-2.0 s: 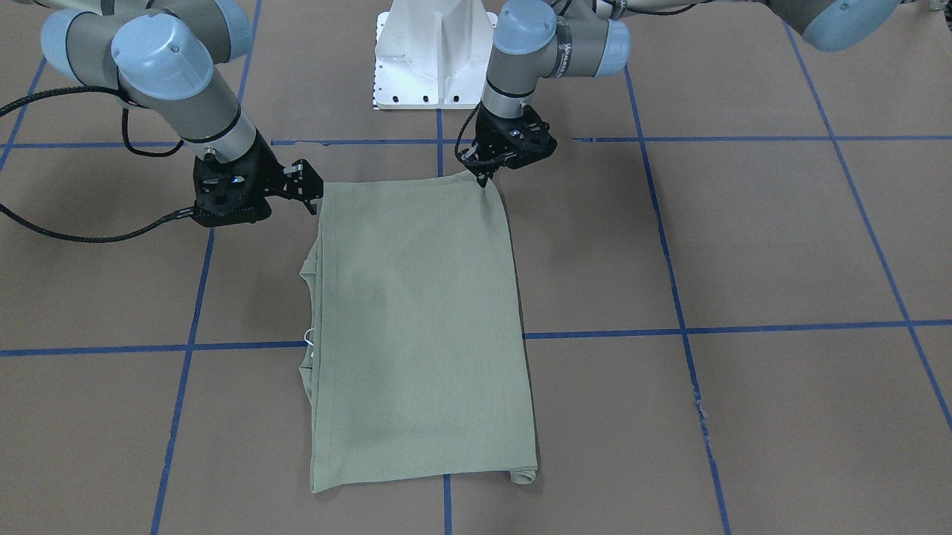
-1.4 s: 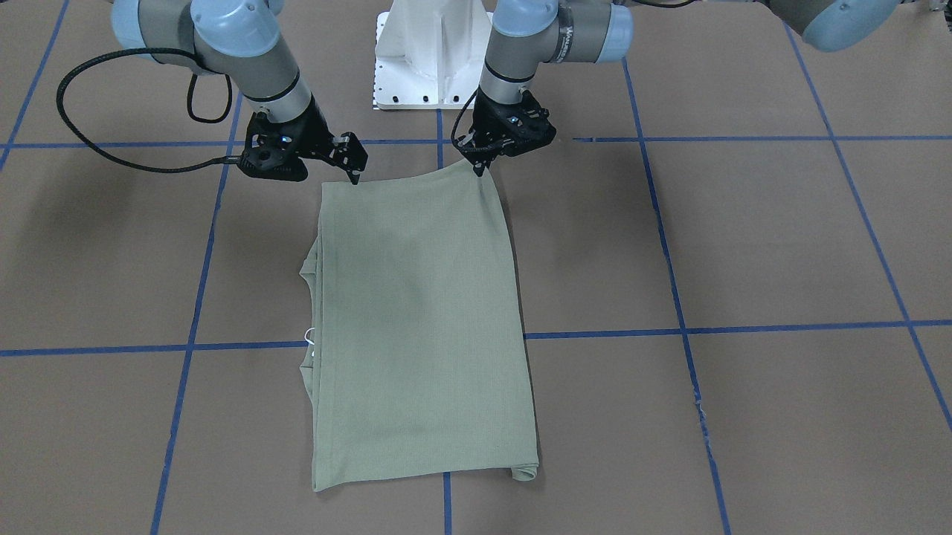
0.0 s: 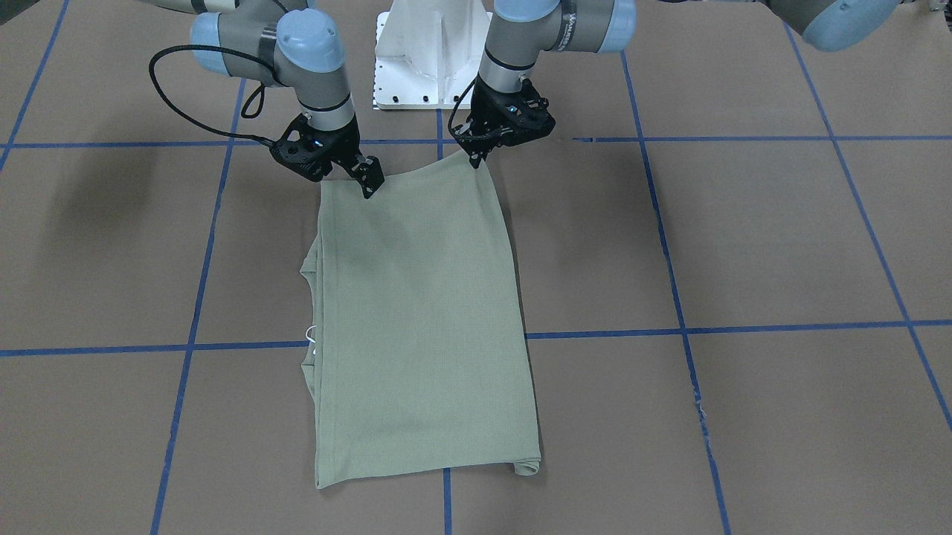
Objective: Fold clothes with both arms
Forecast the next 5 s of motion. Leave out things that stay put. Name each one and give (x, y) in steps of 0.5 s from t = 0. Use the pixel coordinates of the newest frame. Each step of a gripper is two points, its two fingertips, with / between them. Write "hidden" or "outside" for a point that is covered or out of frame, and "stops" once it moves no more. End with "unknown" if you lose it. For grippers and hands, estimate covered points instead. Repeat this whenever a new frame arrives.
sage green shirt: (419, 327) (419, 327) (419, 327) (419, 327) (419, 327) (419, 327) (419, 325) (419, 323) (419, 321) (430, 282) (440, 253)
robot's left gripper: (477, 165)/(475, 165) (476, 164)/(474, 164) (476, 163)/(474, 164) (476, 163)/(474, 164) (476, 163)/(474, 164) (476, 163)/(474, 164) (477, 163)/(475, 164) (477, 164)/(475, 164) (477, 162)/(475, 163) (483, 133)/(481, 134) (487, 86)/(485, 87)
robot's right gripper: (368, 195)/(330, 174) (367, 196)/(330, 175) (363, 195)/(337, 181) (362, 193)/(339, 181) (370, 191)/(332, 170) (370, 190)/(332, 170) (368, 189)/(338, 173) (364, 185)/(357, 181) (368, 183)/(367, 182) (372, 158)/(371, 157) (378, 109)/(377, 108)

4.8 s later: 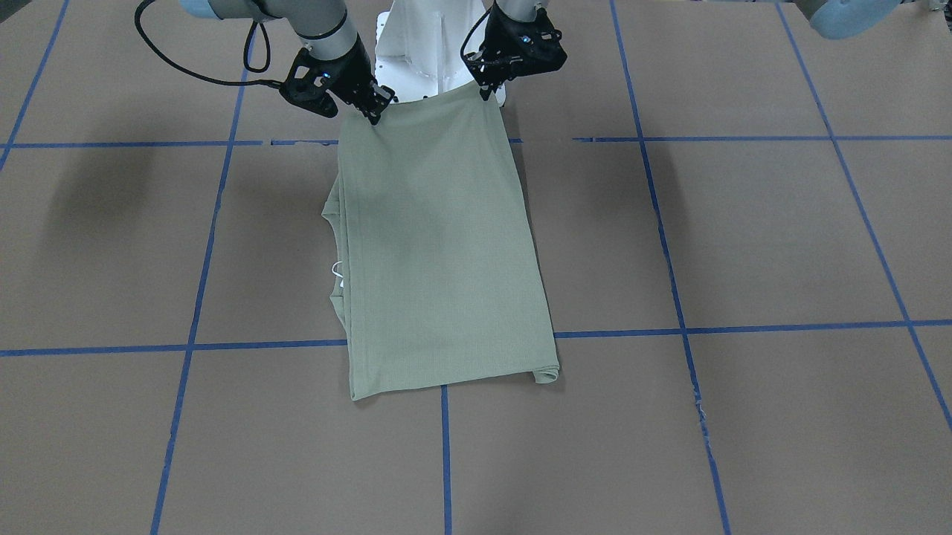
sage green shirt: (439, 250) (442, 259) (445, 268) (449, 283) (453, 298) stops
robot's left gripper: (487, 98)/(484, 98) (489, 93)/(486, 93) (500, 165)/(498, 166) (513, 242)/(510, 243) (528, 280)/(525, 281) (546, 333)/(525, 343) (634, 379)/(584, 405) (667, 361)/(613, 377) (714, 357)/(658, 369) (724, 355)/(669, 368) (728, 354)/(673, 367)
robot's right gripper: (375, 121)/(374, 121) (375, 119)/(374, 119) (382, 175)/(381, 175) (393, 253)/(392, 253) (399, 307)/(398, 307) (397, 331)/(386, 324) (398, 353)/(355, 325) (427, 315)/(376, 297) (451, 243)/(400, 235) (440, 216)/(392, 215) (440, 218)/(397, 221)

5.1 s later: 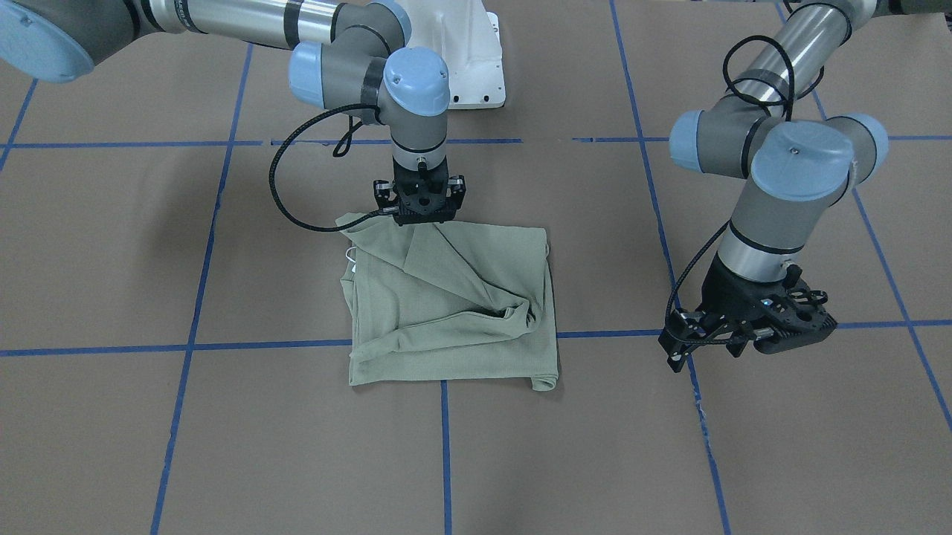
robot's left gripper: (728, 354)/(674, 367) (729, 354)/(674, 367) (728, 354)/(673, 366) (726, 353)/(671, 366) (726, 354)/(671, 366) (723, 354)/(668, 367) (722, 355)/(667, 367) (716, 356)/(661, 368) (633, 343)/(582, 356) (553, 344)/(506, 358) (532, 346)/(499, 357)
robot's right gripper: (440, 218)/(400, 222) (435, 216)/(412, 219) (428, 214)/(409, 216) (407, 212)/(406, 212) (397, 231)/(396, 231) (379, 301)/(378, 301) (360, 349)/(358, 349) (351, 355)/(338, 355) (358, 359)/(308, 360) (336, 363)/(273, 366) (314, 365)/(251, 368)

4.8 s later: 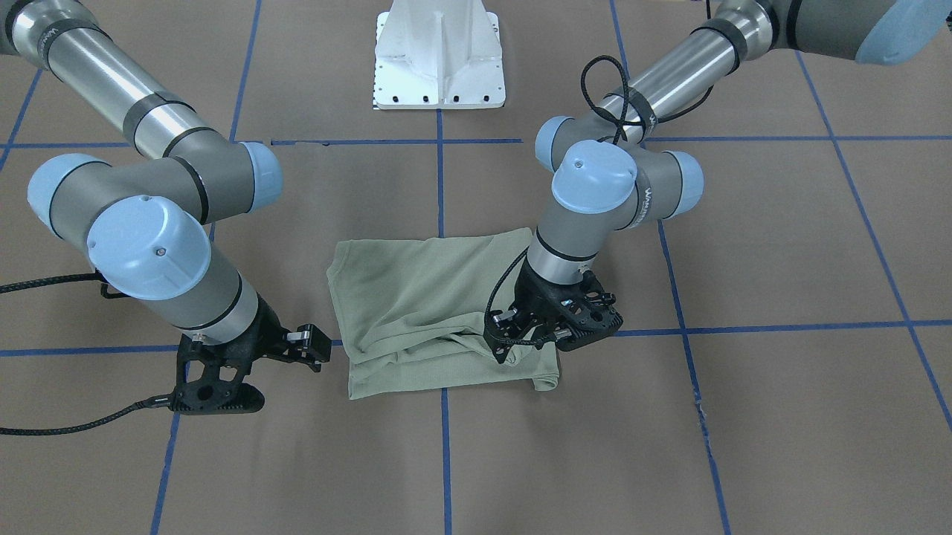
sage green shirt: (445, 312) (445, 312) (445, 312) (445, 312) (447, 316) (456, 327) (461, 331) (465, 335) stops
robot's left gripper: (536, 344)/(497, 357) (532, 346)/(502, 356) (529, 342)/(504, 352) (514, 344)/(512, 344) (525, 352)/(524, 353) (556, 380)/(554, 380) (578, 398)/(569, 399) (672, 391)/(614, 393) (807, 327)/(744, 320) outside/(887, 248) outside
robot's right gripper: (318, 365)/(254, 367) (311, 366)/(248, 368) (311, 365)/(248, 368) (311, 365)/(248, 368) (311, 365)/(248, 368) (307, 367)/(244, 369) (298, 370)/(234, 372) (232, 366)/(167, 369) (94, 332)/(27, 341) outside outside

